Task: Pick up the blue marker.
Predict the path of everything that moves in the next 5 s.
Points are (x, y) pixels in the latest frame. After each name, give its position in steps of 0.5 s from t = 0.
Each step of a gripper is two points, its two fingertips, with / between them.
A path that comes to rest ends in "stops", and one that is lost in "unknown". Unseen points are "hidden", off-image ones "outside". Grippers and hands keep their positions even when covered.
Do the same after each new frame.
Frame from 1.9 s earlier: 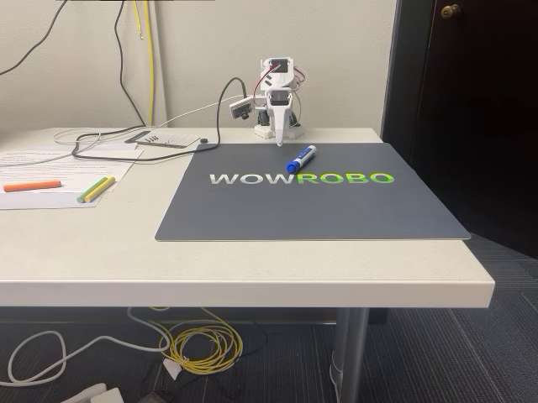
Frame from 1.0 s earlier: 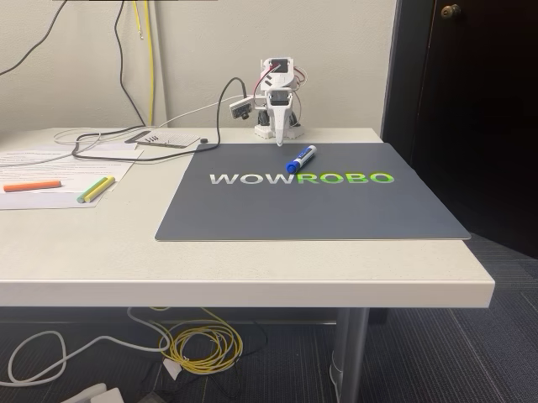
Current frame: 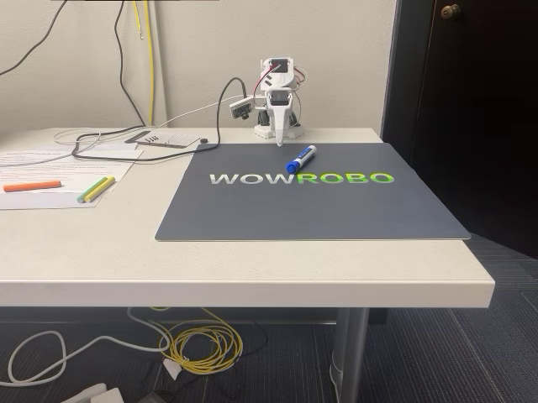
gripper: (279, 145)/(279, 145) (279, 145)/(279, 145) (279, 145)/(279, 145) (280, 143)/(280, 143) (284, 129)/(284, 129) (293, 133)/(293, 132) (293, 136)/(300, 134) (289, 151)/(310, 148) (290, 164)/(315, 163) (292, 167)/(307, 166) (292, 167)/(301, 167)

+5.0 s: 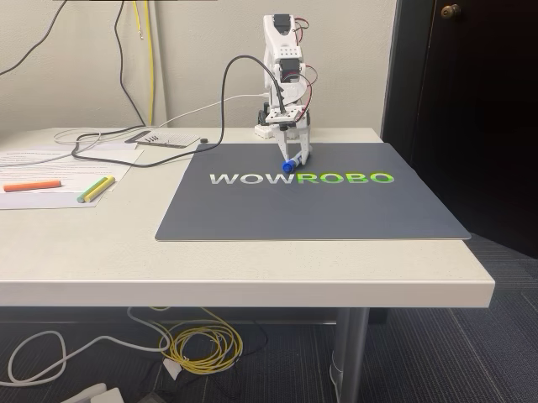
blue marker: (298, 159) (295, 159) (302, 131) (308, 108) (303, 105) (296, 106) (292, 93) (289, 77) (287, 72) stops
gripper: (292, 167)/(301, 167) (292, 167)/(298, 167) (299, 141)/(304, 140) (304, 113)/(307, 110) (296, 116)/(297, 112) (291, 119)/(291, 115) (286, 109)/(285, 105) (284, 84)/(284, 79) stops

